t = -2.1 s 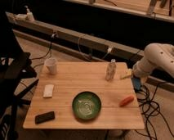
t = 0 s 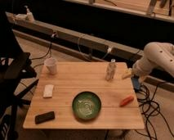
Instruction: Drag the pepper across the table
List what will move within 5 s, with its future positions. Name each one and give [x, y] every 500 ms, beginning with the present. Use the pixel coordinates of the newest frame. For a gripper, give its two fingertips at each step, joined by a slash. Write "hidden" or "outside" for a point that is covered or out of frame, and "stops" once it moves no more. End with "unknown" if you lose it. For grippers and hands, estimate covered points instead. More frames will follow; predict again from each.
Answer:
robot's right gripper: [137, 83]/[124, 81] [136, 86]/[125, 84] [137, 85]/[126, 83] [142, 89]/[124, 84] [146, 96]/[130, 89] [141, 94]/[130, 90] [141, 94]/[130, 90] [142, 96]/[130, 92] [143, 99]/[125, 91] [138, 104]/[122, 95] [135, 101]/[125, 96]

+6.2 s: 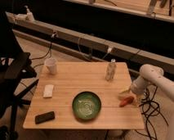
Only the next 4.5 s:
red pepper: [127, 101] [127, 101] [125, 103] [126, 103] [127, 104] [126, 105] [123, 106] [127, 105] [130, 105] [124, 106]
robot's right gripper: [135, 106]/[119, 97] [133, 104]/[123, 99] [131, 105]/[122, 100] [129, 104]/[125, 102] [128, 103]/[127, 102] [127, 103]/[126, 102] [122, 103]/[121, 102] [129, 103]/[128, 102] [133, 102]/[132, 102] [124, 103]/[123, 102]

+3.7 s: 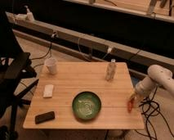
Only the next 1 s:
red pepper: [130, 105] [129, 104] [120, 106]
robot's right gripper: [133, 103]/[132, 102] [130, 103]/[129, 102] [121, 104]/[120, 103]

